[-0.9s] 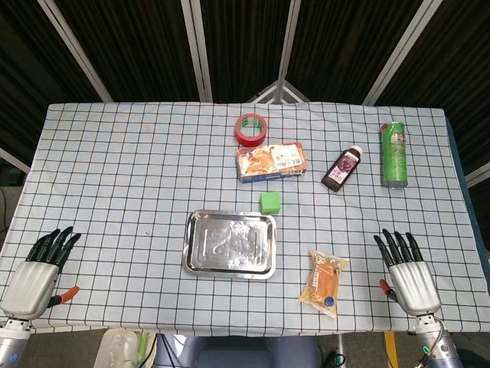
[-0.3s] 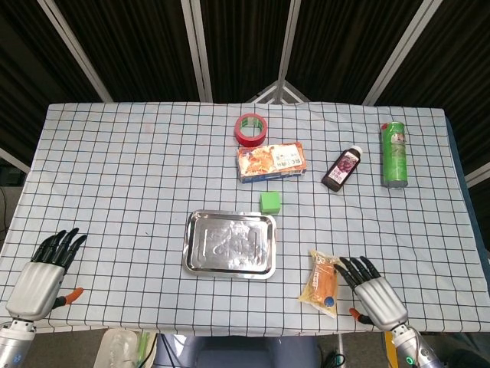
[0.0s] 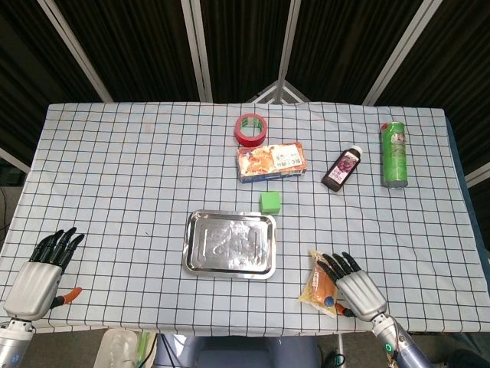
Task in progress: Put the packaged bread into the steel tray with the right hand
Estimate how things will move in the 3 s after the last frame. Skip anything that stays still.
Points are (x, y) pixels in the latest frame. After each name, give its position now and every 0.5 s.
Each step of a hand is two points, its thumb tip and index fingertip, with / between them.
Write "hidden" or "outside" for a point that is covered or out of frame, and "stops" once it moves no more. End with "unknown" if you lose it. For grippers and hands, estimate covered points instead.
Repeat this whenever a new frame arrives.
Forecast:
packaged bread: (323, 283) (322, 283) (319, 282) (278, 269) (245, 253) (240, 244) (241, 243)
right hand: (336, 305)/(318, 261) (326, 301)/(309, 261) (324, 297)/(310, 267) (283, 283)/(269, 253) (248, 268)/(235, 237) (240, 259)/(226, 221) (280, 259)/(264, 217)

